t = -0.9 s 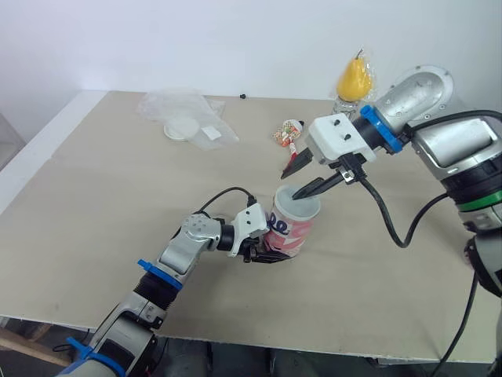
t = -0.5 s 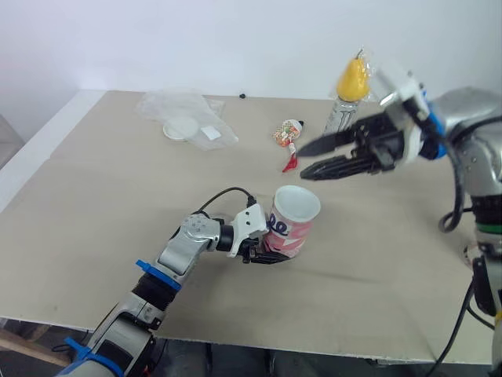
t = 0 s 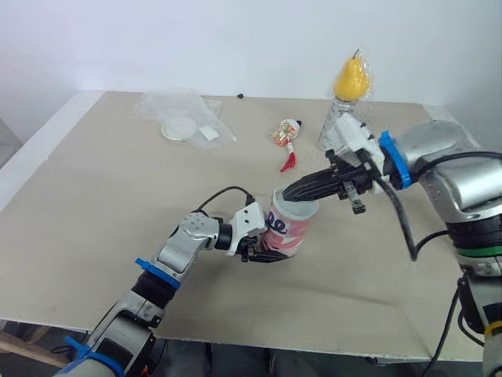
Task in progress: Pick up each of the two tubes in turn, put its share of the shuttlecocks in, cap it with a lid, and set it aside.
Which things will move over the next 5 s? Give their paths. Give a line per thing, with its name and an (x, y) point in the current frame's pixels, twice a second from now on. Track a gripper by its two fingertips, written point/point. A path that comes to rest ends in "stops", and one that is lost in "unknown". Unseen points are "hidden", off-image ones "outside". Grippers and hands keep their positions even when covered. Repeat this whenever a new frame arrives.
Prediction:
pink patterned tube with white lid: (289, 221) (289, 222) (286, 224) (285, 226) (287, 224) (287, 223) (284, 224) (274, 225) (271, 228) (270, 228) (266, 230)
left gripper: (282, 224)/(289, 256) (282, 225)/(289, 258) (279, 226)/(286, 259) (278, 228)/(285, 261) (280, 226)/(287, 259) (274, 226)/(281, 260) (259, 227)/(265, 262) (244, 226)/(251, 262) (239, 229)/(247, 264) stops
right gripper: (282, 194)/(284, 199) (283, 203)/(285, 208) (281, 204)/(282, 209) (280, 207)/(282, 211) (307, 188)/(307, 193) (327, 191)/(324, 204) (302, 236)/(296, 266) (282, 235)/(278, 267) (274, 234)/(268, 267) (271, 232)/(265, 266) (264, 233)/(257, 267)

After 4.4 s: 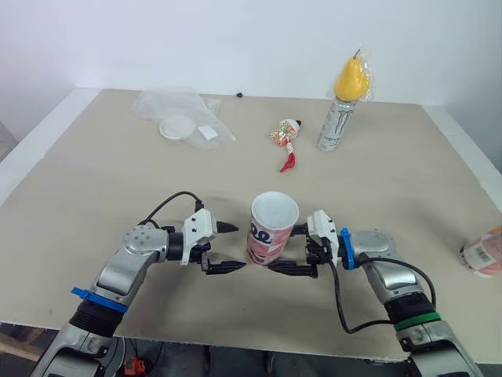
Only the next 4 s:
pink patterned tube with white lid: (271, 228) (267, 229) (263, 231) (268, 228) (328, 208) (428, 196) (446, 208) (447, 215) (447, 215)
left gripper: (239, 229)/(247, 264) (237, 230)/(245, 265) (234, 231)/(242, 266) (232, 232)/(240, 269) (236, 234)/(244, 273) (246, 226)/(255, 265) stops
right gripper: (272, 232)/(267, 266) (265, 233)/(259, 267) (258, 233)/(250, 268) (262, 230)/(250, 263) (321, 213)/(296, 234) (420, 205)/(383, 213) (439, 214)/(403, 221) (439, 229)/(399, 236) (439, 254)/(393, 258)

